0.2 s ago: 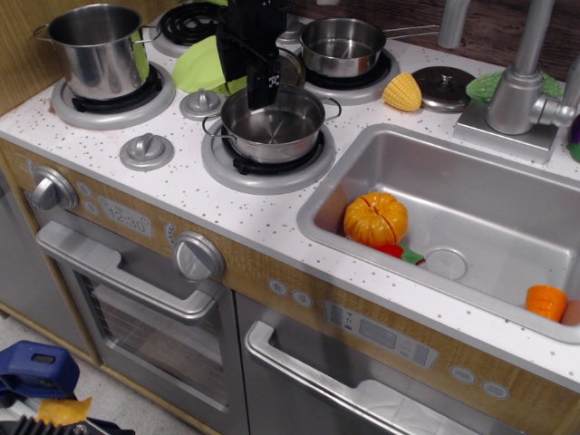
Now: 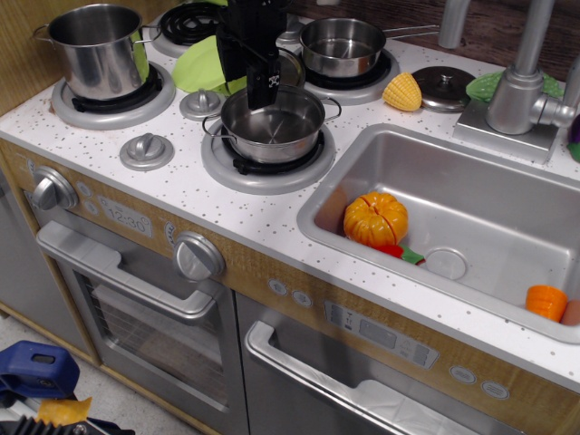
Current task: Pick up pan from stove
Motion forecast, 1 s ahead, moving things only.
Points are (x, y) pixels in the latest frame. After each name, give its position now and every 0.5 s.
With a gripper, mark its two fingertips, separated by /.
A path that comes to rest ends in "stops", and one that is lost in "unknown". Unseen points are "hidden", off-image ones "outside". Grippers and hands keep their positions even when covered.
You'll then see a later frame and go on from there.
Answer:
black robot gripper: (232, 80)/(259, 108) (233, 108)/(250, 123) (237, 112)/(248, 121)

